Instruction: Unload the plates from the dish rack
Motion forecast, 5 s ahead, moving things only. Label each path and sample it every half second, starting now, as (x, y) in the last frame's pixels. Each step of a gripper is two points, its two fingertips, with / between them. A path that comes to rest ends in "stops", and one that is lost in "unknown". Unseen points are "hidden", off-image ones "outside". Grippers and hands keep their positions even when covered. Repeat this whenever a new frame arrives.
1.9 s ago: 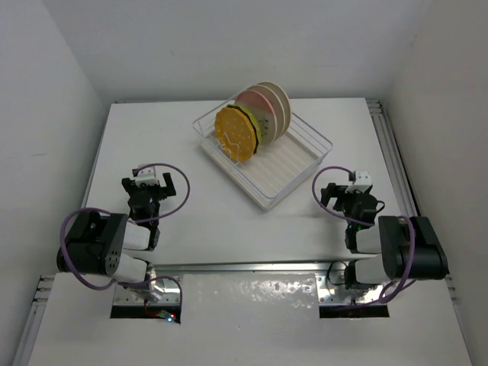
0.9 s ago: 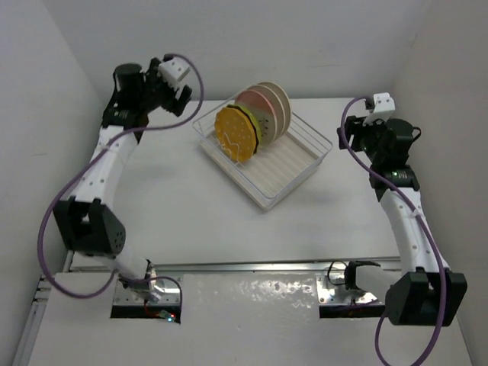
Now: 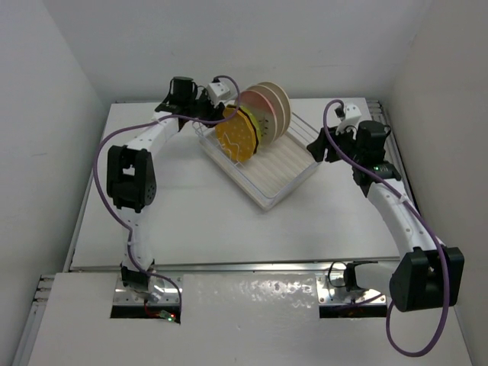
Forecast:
orange dotted plate: (235, 134) (236, 134) (236, 135) (237, 136) (237, 136) (237, 136) (239, 135) (243, 132) (245, 122) (248, 115) (304, 130)
robot's left gripper: (220, 112)/(224, 118) (223, 114)/(224, 115) (223, 113)/(223, 114) (223, 112)/(224, 113) (223, 113)/(224, 114) (223, 113)/(223, 114) (215, 89)/(226, 112) (196, 75)/(213, 95) (192, 81)/(211, 97) stops
robot's right gripper: (309, 145)/(322, 142) (307, 151)/(319, 149) (302, 157)/(313, 153) (260, 139)/(270, 133) (244, 136)/(255, 130) (244, 135)/(248, 132) (248, 130)/(253, 128) (252, 122)/(257, 120) (256, 109)/(261, 109) (266, 95)/(270, 95) (335, 125)/(339, 127)

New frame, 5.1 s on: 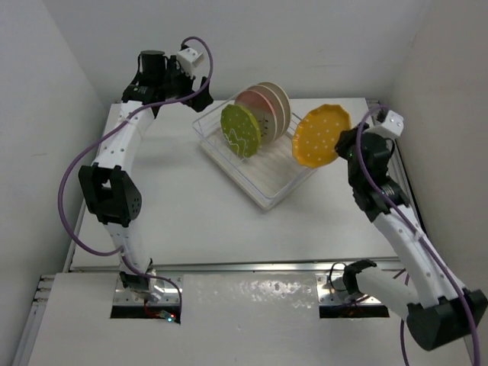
orange dotted plate: (321, 136) (345, 187) (345, 206) (343, 216) stops
green dotted plate: (241, 130) (241, 130) (241, 130) (241, 130) (241, 130) (241, 130) (241, 130) (242, 127) (254, 117) (317, 108) (354, 181)
robot's left gripper: (193, 85)/(212, 100) (195, 86)/(214, 100) (196, 85)/(215, 99) (195, 83)/(214, 97) (194, 83)/(213, 97) (189, 87)/(209, 101) (170, 108)/(192, 120) (169, 109)/(191, 121) (169, 109)/(191, 121) (171, 107)/(194, 118) (178, 106)/(200, 116)
robot's right gripper: (345, 131)/(349, 133) (373, 192)/(376, 195) (362, 217)/(363, 220) (362, 231)/(364, 238) (363, 223)/(368, 236) (307, 124)/(327, 125) (245, 127)/(259, 122) (249, 129)/(253, 127) (259, 112)/(264, 110) (335, 120)/(339, 122) (356, 192)/(359, 196)

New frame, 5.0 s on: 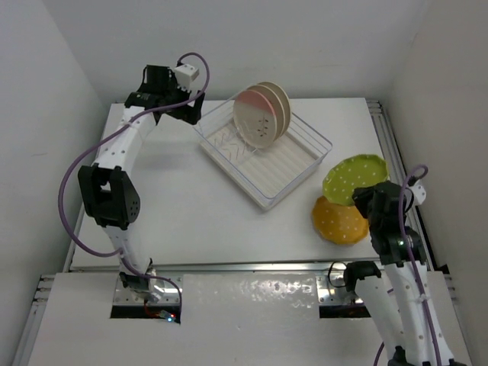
green dotted plate: (355, 180) (345, 201) (344, 212) (344, 210) (344, 212) (344, 214) (342, 219) stops
robot's right gripper: (358, 188)/(360, 193) (343, 213)/(345, 217) (345, 221)/(346, 225) (344, 217)/(346, 222) (346, 221)/(349, 230) (349, 223)/(353, 237) (347, 223)/(359, 243) (339, 213)/(349, 220) (319, 220)/(328, 219) (315, 227)/(320, 222) (317, 228)/(321, 223)

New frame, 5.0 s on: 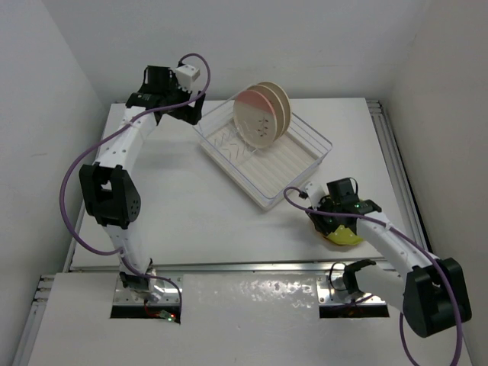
orange dotted plate: (339, 219) (339, 218) (340, 215) (342, 212) (344, 210) (345, 209) (349, 207) (351, 207) stops
green dotted plate: (345, 219) (343, 217) (344, 214) (344, 211) (347, 209) (348, 207) (352, 204) stops
robot's right gripper: (317, 228)/(321, 223) (317, 225)/(317, 225) (315, 218)/(315, 218) (318, 214)/(318, 214) (319, 214)/(321, 213) (324, 214)/(324, 214) (328, 202)/(328, 202) (328, 204)/(328, 204) (326, 204)/(333, 204) (323, 192)/(338, 191) (368, 207)/(374, 212)

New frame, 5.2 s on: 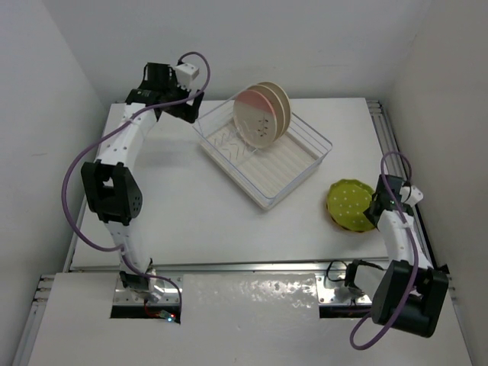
robot's left gripper: (174, 104)/(195, 115) (172, 111)/(193, 120) (172, 110)/(193, 118) (173, 109)/(194, 118) (172, 109)/(193, 119) (172, 109)/(193, 119) (172, 109)/(193, 119) (172, 109)/(193, 119) (170, 104)/(191, 114) (165, 112)/(187, 122) (165, 113)/(187, 123)
robot's right gripper: (374, 218)/(379, 223) (377, 221)/(381, 226) (380, 221)/(381, 221) (382, 219)/(382, 219) (380, 216)/(380, 216) (382, 215)/(382, 216) (383, 214)/(383, 214) (377, 190)/(395, 200) (314, 125)/(327, 122) (266, 118)/(274, 114) (264, 114)/(266, 113)

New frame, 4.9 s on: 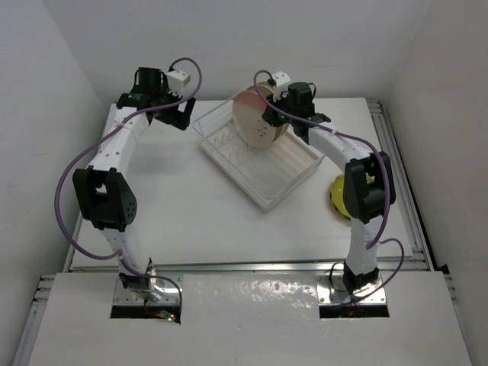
pink and cream plate: (254, 119) (259, 113) (298, 54) (339, 87) (344, 115) (343, 127) (344, 131) stops
robot's left gripper: (165, 113)/(187, 123) (164, 113)/(187, 123) (164, 113)/(187, 123) (165, 113)/(187, 123) (163, 113)/(186, 123) (162, 113)/(185, 123) (161, 112)/(184, 123) (161, 112)/(184, 123) (161, 112)/(184, 123) (162, 115)/(184, 126) (159, 164)/(179, 177)
robot's right gripper: (265, 115)/(266, 114) (268, 104)/(270, 103) (317, 54)/(319, 55) (356, 88)/(357, 90) (355, 119)/(356, 121) (355, 136)/(356, 142) (353, 135)/(359, 148) (352, 117)/(363, 125) (274, 94)/(284, 90) (271, 107)/(277, 105) (270, 106)/(271, 105)

